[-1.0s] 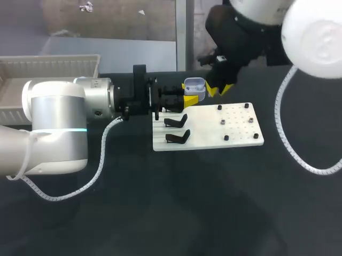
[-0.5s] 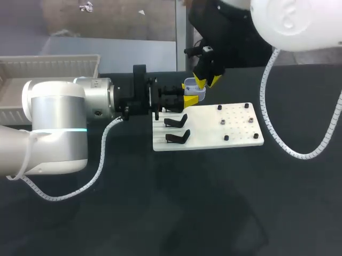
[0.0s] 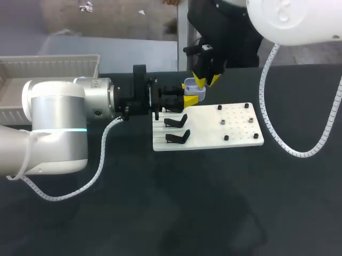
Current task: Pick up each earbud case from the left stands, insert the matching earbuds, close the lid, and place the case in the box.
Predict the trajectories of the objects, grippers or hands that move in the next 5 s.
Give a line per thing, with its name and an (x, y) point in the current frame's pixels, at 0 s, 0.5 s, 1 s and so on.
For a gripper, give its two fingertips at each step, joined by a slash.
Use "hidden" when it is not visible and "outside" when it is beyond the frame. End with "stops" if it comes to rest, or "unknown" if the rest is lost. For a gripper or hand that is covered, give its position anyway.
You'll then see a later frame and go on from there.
lavender earbud: (206, 86) (205, 86) (200, 82) (195, 80) (194, 82) (195, 86) (196, 87) stops
robot's right gripper: (202, 85)/(208, 84) (201, 85)/(207, 83) (197, 82)/(203, 80) (192, 78)/(198, 76) (191, 83)/(197, 81) (192, 85)/(198, 83) (191, 85)/(197, 83) (191, 86)/(197, 84) (190, 86)/(196, 84) stops

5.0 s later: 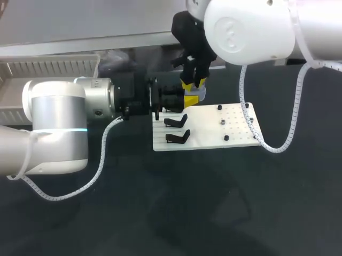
lavender earbud case: (195, 91) (195, 90) (195, 90) (195, 90) (195, 90) (195, 90) (195, 91) (182, 82) (137, 62) (82, 57) (51, 67)
robot's left gripper: (197, 91)/(198, 97) (197, 91)/(198, 97) (197, 91)/(198, 97) (197, 91)/(198, 97) (197, 91)/(198, 97) (197, 91)/(198, 97) (197, 91)/(198, 97) (191, 85)/(192, 91) (136, 54)/(139, 60) (78, 55)/(82, 61) (46, 70)/(51, 76)
robot's right gripper: (190, 89)/(196, 86) (187, 88)/(196, 85) (186, 84)/(195, 80) (194, 66)/(204, 63) (195, 75)/(204, 72) (194, 79)/(205, 76) (197, 81)/(208, 78) (206, 66)/(234, 60) (211, 74)/(245, 70) (214, 78)/(247, 75) (209, 82)/(242, 78)

